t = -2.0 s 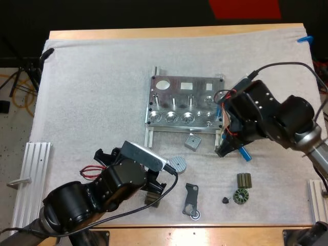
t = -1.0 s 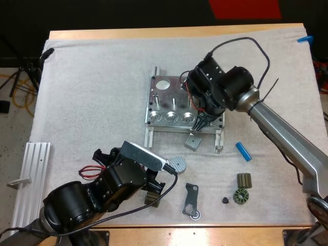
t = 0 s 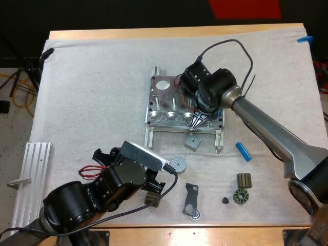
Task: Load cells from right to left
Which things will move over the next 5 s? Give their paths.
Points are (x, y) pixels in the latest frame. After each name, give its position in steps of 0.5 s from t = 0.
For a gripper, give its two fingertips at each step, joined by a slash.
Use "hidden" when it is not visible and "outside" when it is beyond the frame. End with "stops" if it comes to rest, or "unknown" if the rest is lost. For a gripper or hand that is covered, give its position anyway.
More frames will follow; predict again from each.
robot's right gripper: (205, 108)/(206, 101) (207, 107)/(210, 101) (207, 108)/(210, 101) (207, 109)/(210, 103) (208, 111)/(210, 104) (205, 108)/(208, 102) (206, 108)/(209, 102) (207, 109)/(210, 103) (209, 110)/(214, 99) (206, 104)/(212, 91) (210, 102)/(217, 89)

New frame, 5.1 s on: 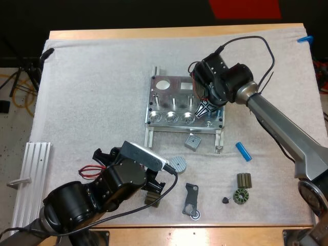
robot's left gripper: (135, 149)/(160, 158) (135, 149)/(160, 158) (135, 149)/(159, 158) (144, 142)/(166, 159) (162, 136)/(181, 157) (175, 137)/(192, 162) (200, 146)/(208, 170) (224, 140)/(227, 164) (239, 139)/(239, 162) (249, 129)/(247, 150) (255, 136)/(248, 154)
robot's right gripper: (210, 102)/(217, 89) (210, 104)/(216, 91) (211, 104)/(218, 92) (224, 115)/(234, 104) (250, 110)/(263, 103) (268, 141)/(282, 132) (285, 166)/(300, 156) (288, 178)/(303, 169) (289, 187)/(304, 182) (289, 190)/(304, 185) (288, 191)/(303, 186)

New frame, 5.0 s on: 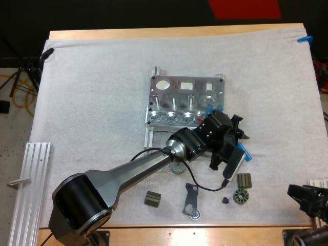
blue cylindrical cell: (243, 152) (243, 152) (243, 152) (243, 152) (243, 152) (243, 152) (243, 152) (243, 152) (243, 152) (243, 153) (234, 165)
robot's left gripper: (255, 136)/(248, 154) (256, 141)/(249, 158) (258, 137)/(252, 154) (256, 136)/(250, 153) (253, 138)/(248, 155) (248, 133)/(246, 151) (237, 135)/(236, 154) (227, 138)/(227, 158) (221, 138)/(221, 159) (213, 148)/(213, 169) (213, 148)/(213, 169)
robot's right gripper: (288, 191)/(303, 186) (287, 192)/(301, 186) (283, 195)/(296, 189) (281, 198)/(293, 191) (280, 198)/(293, 191) (277, 189)/(290, 181) (283, 167)/(298, 158) (266, 147)/(276, 139) (257, 135)/(257, 135) (246, 140)/(246, 140) (231, 157)/(231, 157)

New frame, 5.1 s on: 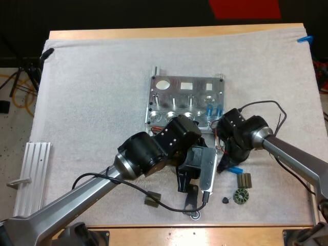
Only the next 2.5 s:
robot's left gripper: (213, 148)/(213, 169) (212, 147)/(212, 167) (218, 146)/(218, 167) (221, 143)/(219, 170) (229, 145)/(226, 170) (237, 152)/(233, 175)
robot's right gripper: (232, 159)/(232, 159) (239, 151)/(239, 151) (260, 167)/(271, 155) (260, 177)/(273, 167) (259, 171)/(273, 161) (258, 170)/(271, 161)

